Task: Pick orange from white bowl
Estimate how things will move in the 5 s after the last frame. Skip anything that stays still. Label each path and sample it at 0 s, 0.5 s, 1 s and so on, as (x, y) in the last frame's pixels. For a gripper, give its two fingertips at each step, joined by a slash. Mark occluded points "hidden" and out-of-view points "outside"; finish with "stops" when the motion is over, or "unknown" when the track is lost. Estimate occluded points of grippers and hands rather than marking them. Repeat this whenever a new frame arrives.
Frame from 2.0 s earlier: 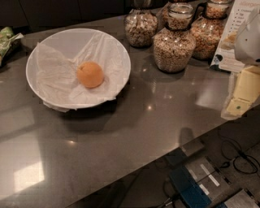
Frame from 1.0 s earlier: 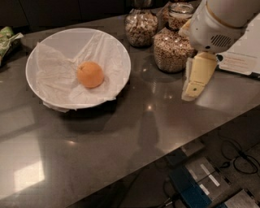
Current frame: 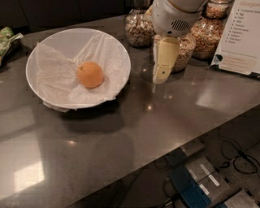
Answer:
robot gripper with yellow fingers: (157, 82)/(145, 17) (141, 75)/(126, 10) (115, 65)/(99, 0) (113, 74)/(100, 12) (112, 82)/(102, 23) (110, 89)/(103, 31) (110, 91)/(104, 35) (105, 91)/(99, 37) (100, 90)/(93, 39) (98, 90)/(92, 42) (97, 90)/(91, 44)

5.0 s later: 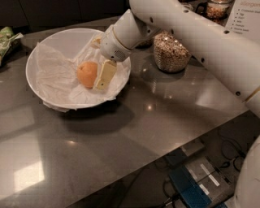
orange: (90, 75) (90, 75) (90, 75) (90, 75) (90, 75) (90, 75) (89, 75) (89, 74) (89, 71) (88, 68) (88, 61)
robot gripper with yellow fingers: (97, 90)/(91, 44) (94, 91)/(89, 48) (93, 92)/(88, 51) (92, 92)/(87, 55) (92, 93)/(87, 58) (91, 92)/(87, 60) (89, 90)/(87, 62) (89, 89)/(86, 61) (89, 87)/(86, 58) (89, 84)/(85, 55) (89, 78)/(84, 48)

